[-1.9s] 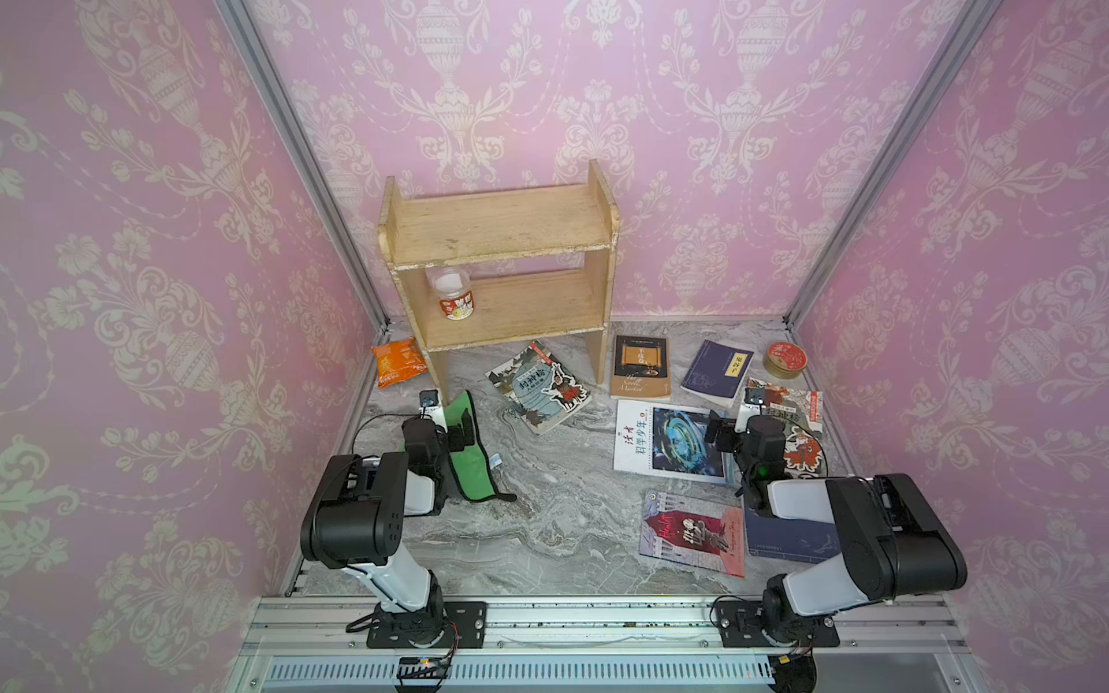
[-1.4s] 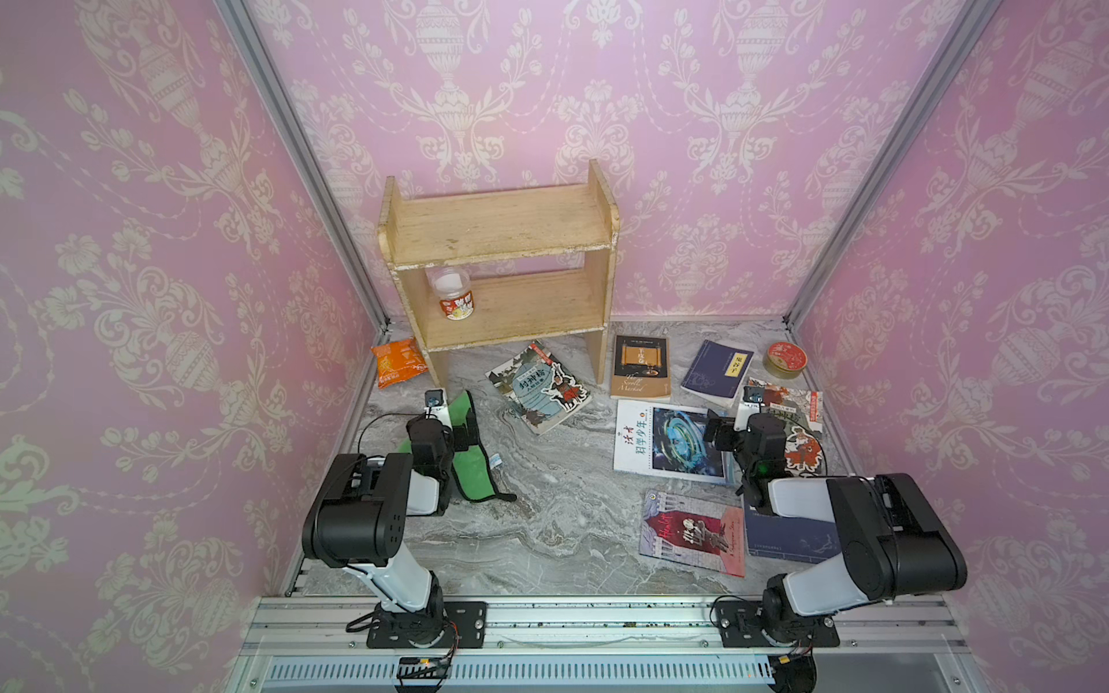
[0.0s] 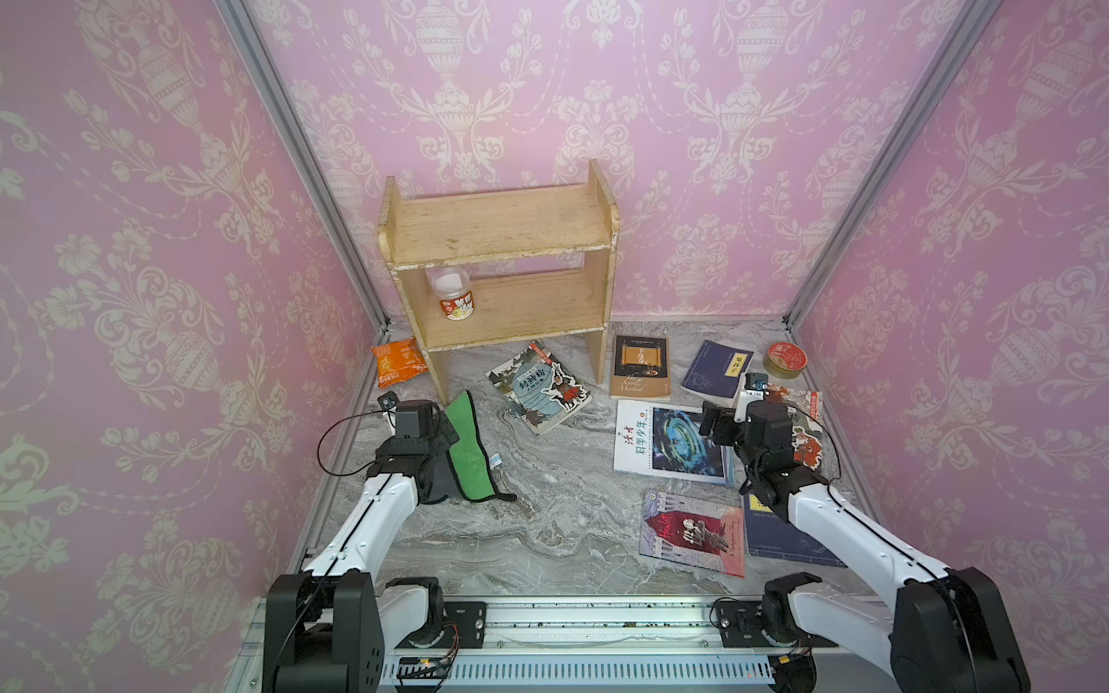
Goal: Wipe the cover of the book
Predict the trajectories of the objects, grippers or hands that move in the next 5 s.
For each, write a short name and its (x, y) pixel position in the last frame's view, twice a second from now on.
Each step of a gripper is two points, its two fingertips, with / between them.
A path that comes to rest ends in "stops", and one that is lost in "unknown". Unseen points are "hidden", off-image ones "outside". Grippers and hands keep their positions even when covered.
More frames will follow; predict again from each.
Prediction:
green and grey cloth: (457, 457) (459, 457) (485, 456) (525, 450) (561, 439) (576, 429) (578, 419) (584, 423) (587, 423) (592, 417) (612, 403)
robot's left gripper: (400, 448)/(440, 424) (415, 475)/(445, 452) (460, 457)/(463, 455) (517, 440)/(519, 439) (560, 424)/(562, 423) (569, 399)/(570, 398) (573, 400)/(574, 399) (576, 405)/(577, 403) (578, 417)/(584, 407) stops
robot's right gripper: (705, 402)/(750, 406) (696, 413)/(739, 416) (680, 426)/(721, 428) (610, 443)/(636, 423) (567, 426)/(586, 419) (567, 391)/(574, 407) (580, 366)/(575, 387) (563, 381)/(570, 392) (568, 390)/(572, 393) (578, 385)/(579, 386) (616, 361)/(616, 362)

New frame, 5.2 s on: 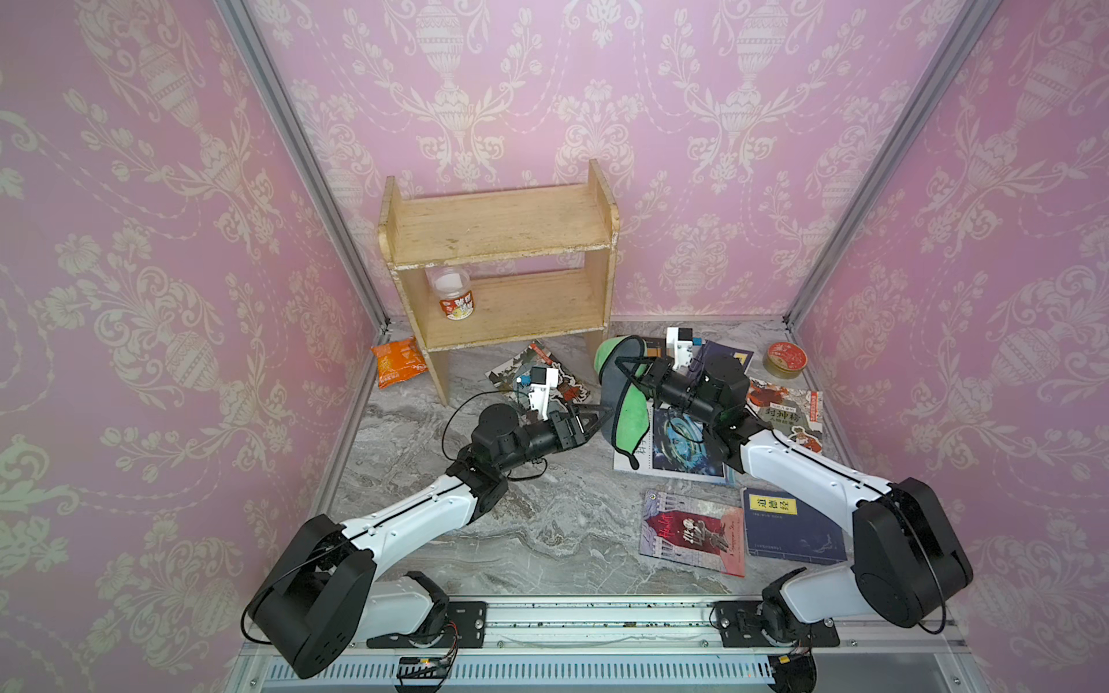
green and grey cloth: (622, 397) (638, 411) (690, 454) (729, 500) (745, 554) (721, 555) (696, 540) (675, 521) (662, 543) (643, 567) (623, 528)
pink book with red figure: (693, 532) (693, 532) (693, 532) (693, 532) (691, 531) (675, 524) (641, 514) (606, 510) (594, 513) (582, 500) (577, 494)
robot's left gripper: (596, 417)/(612, 410) (603, 425)/(624, 422) (582, 446)/(615, 437) (623, 495)/(657, 494) (636, 516)/(671, 515) (639, 500)/(662, 494) (584, 459)/(615, 444) (552, 502)/(590, 491) (549, 539)/(589, 528) (549, 505)/(585, 491) (535, 480)/(570, 467)
robot's right gripper: (617, 359)/(618, 360) (622, 371)/(622, 372) (682, 424)/(685, 424) (727, 458)/(729, 460) (752, 528)/(754, 530) (723, 526)/(725, 529) (672, 513)/(674, 515) (660, 489)/(663, 490) (643, 518)/(646, 519) (616, 544)/(619, 544) (582, 468)/(585, 468)

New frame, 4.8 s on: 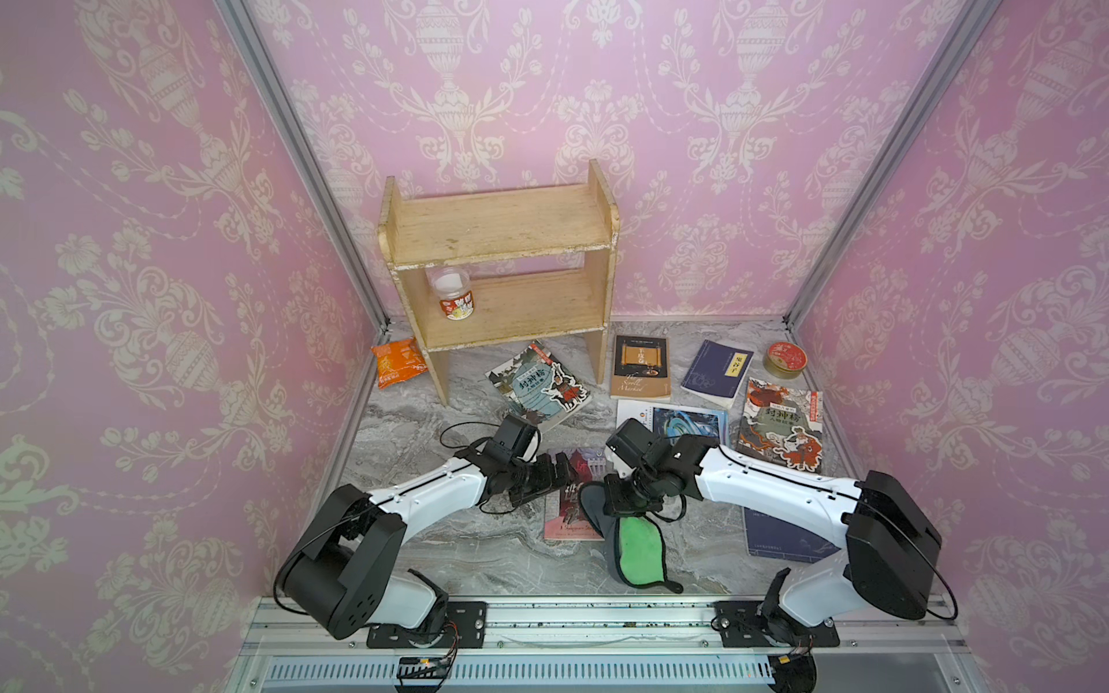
green and grey cloth: (631, 539) (611, 512) (602, 502) (596, 502) (607, 501) (603, 502) (601, 504) (603, 506) (574, 495) (596, 494) (600, 493)
robot's left gripper: (542, 492)/(577, 478) (521, 519)/(554, 500) (536, 519)/(562, 496) (554, 509)/(570, 494) (542, 520)/(569, 498) (551, 513)/(575, 495) (558, 508)/(565, 502) (559, 512)/(560, 511) stops
robot's right gripper: (605, 510)/(608, 510) (582, 474)/(584, 475) (585, 477)/(587, 478) (577, 475)/(579, 476) (591, 473)/(594, 474) (588, 478)/(590, 479) (586, 478)/(588, 479) (587, 479)/(589, 480) (551, 474)/(553, 474) (578, 470)/(580, 470) (581, 468)/(583, 468)

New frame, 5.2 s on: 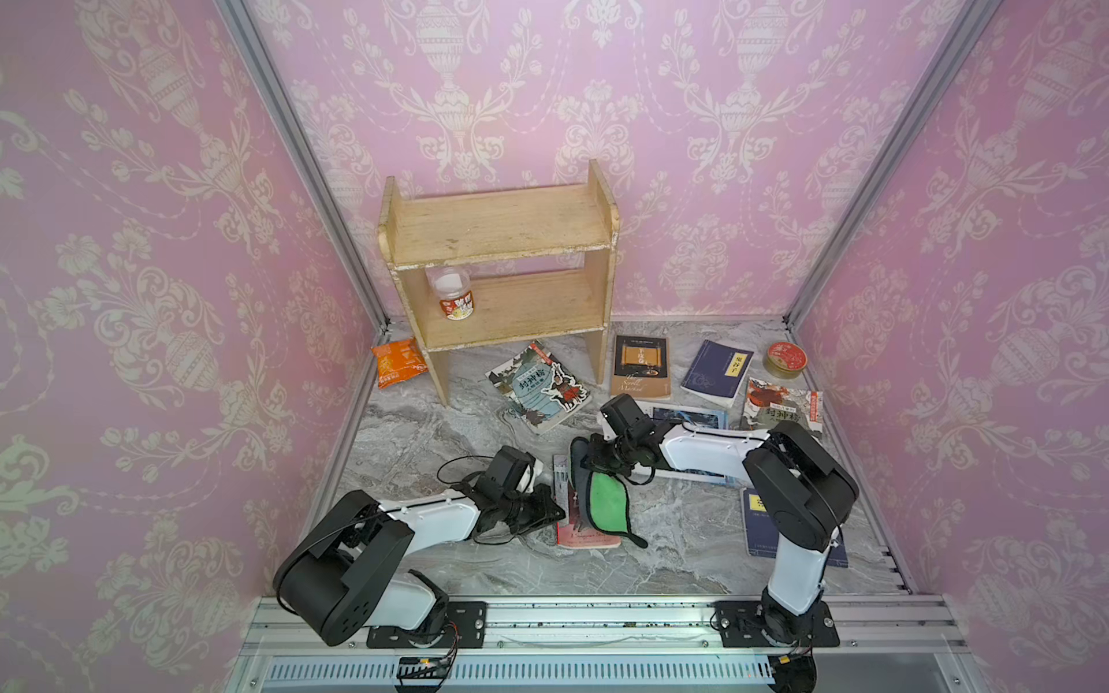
green and grey cloth: (601, 492) (603, 490) (584, 516) (604, 549) (612, 509) (629, 502) (639, 520) (602, 484) (603, 492) (629, 510) (628, 499)
robot's right gripper: (582, 466)/(584, 467) (585, 464)/(587, 465) (558, 491)/(560, 491) (580, 530)/(583, 530) (590, 469)/(593, 470) (601, 492)/(604, 493) (613, 485)/(616, 485) (589, 456)/(591, 456) (589, 461)/(592, 461) (605, 528)/(607, 527) (586, 434)/(588, 434)

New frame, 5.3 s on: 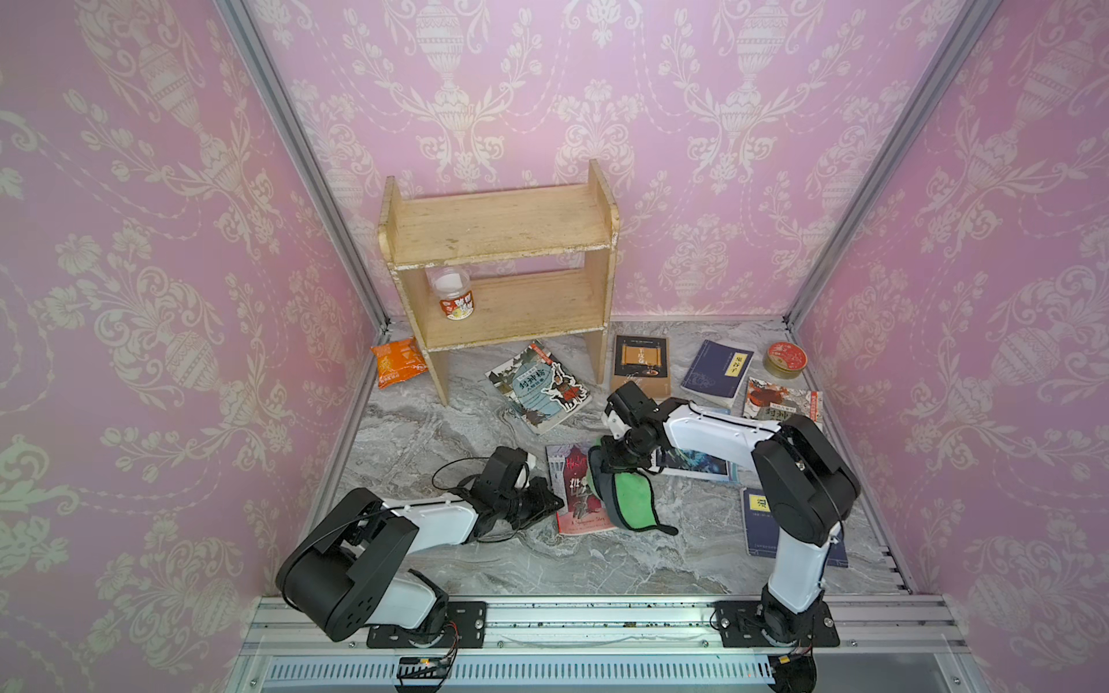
green and grey cloth: (627, 492) (624, 498) (620, 504) (617, 509) (607, 500) (591, 512) (607, 502) (599, 494) (592, 485) (589, 482) (607, 502)
pink book with red figure: (582, 489) (582, 487) (582, 485) (582, 483) (581, 481) (580, 480) (582, 480) (583, 481) (584, 481) (580, 483) (559, 490)
robot's left gripper: (561, 505)/(562, 505) (562, 503)/(563, 502) (562, 502)/(564, 501) (555, 464)/(574, 448) (554, 458)/(554, 457) (552, 461)/(553, 460) (554, 461)/(555, 460) (557, 459)/(558, 458) (556, 461)/(557, 460) (555, 467)/(556, 466) (543, 473)/(544, 472)
robot's right gripper: (603, 471)/(606, 471) (633, 519)/(636, 518) (595, 484)/(597, 484) (594, 485)/(596, 485) (587, 480)/(589, 480) (554, 482)/(556, 482) (569, 481)/(571, 481) (585, 513)/(588, 513) (577, 510)/(579, 510) (563, 467)/(565, 468) (614, 508)/(617, 508)

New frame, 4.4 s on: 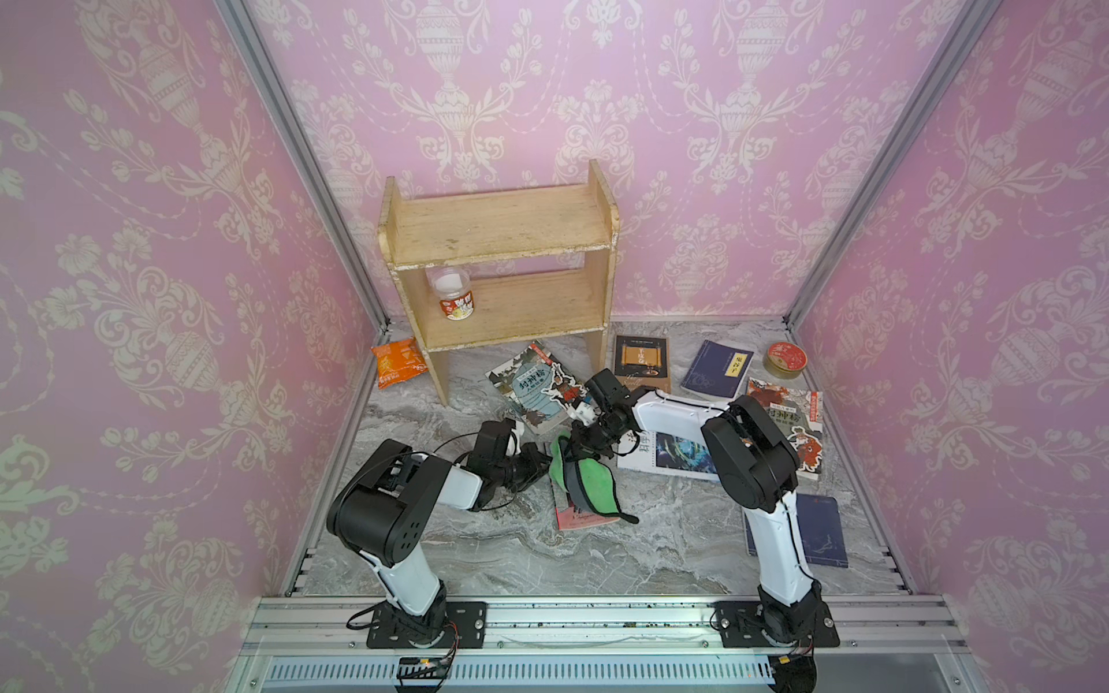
green and grey cloth: (586, 478) (604, 498) (622, 518) (570, 508) (528, 497) (589, 505) (616, 506) (620, 496) (632, 485) (634, 464) (612, 476)
pink book with red figure: (584, 482) (563, 489) (543, 496) (493, 487) (447, 476) stops
teal illustrated book: (539, 386) (539, 386) (539, 386) (539, 386) (539, 386) (539, 386) (539, 386) (542, 385) (550, 399) (567, 451) (578, 490)
robot's left gripper: (555, 465)/(556, 464) (549, 473)/(550, 472) (515, 476)/(517, 475) (475, 462)/(512, 444) (454, 455)/(488, 431) (488, 433)/(510, 408) (506, 416)/(517, 398) (518, 403)/(522, 396) (525, 406)/(526, 405) (530, 453)/(531, 453) (539, 494)/(541, 494)
robot's right gripper: (562, 461)/(564, 461) (607, 510)/(609, 510) (611, 504)/(613, 504) (535, 504)/(537, 504) (488, 481)/(490, 481) (572, 483)/(574, 483) (593, 481)/(595, 481) (598, 473)/(600, 474) (613, 462)/(616, 463) (616, 429)/(618, 430) (588, 456)/(590, 457)

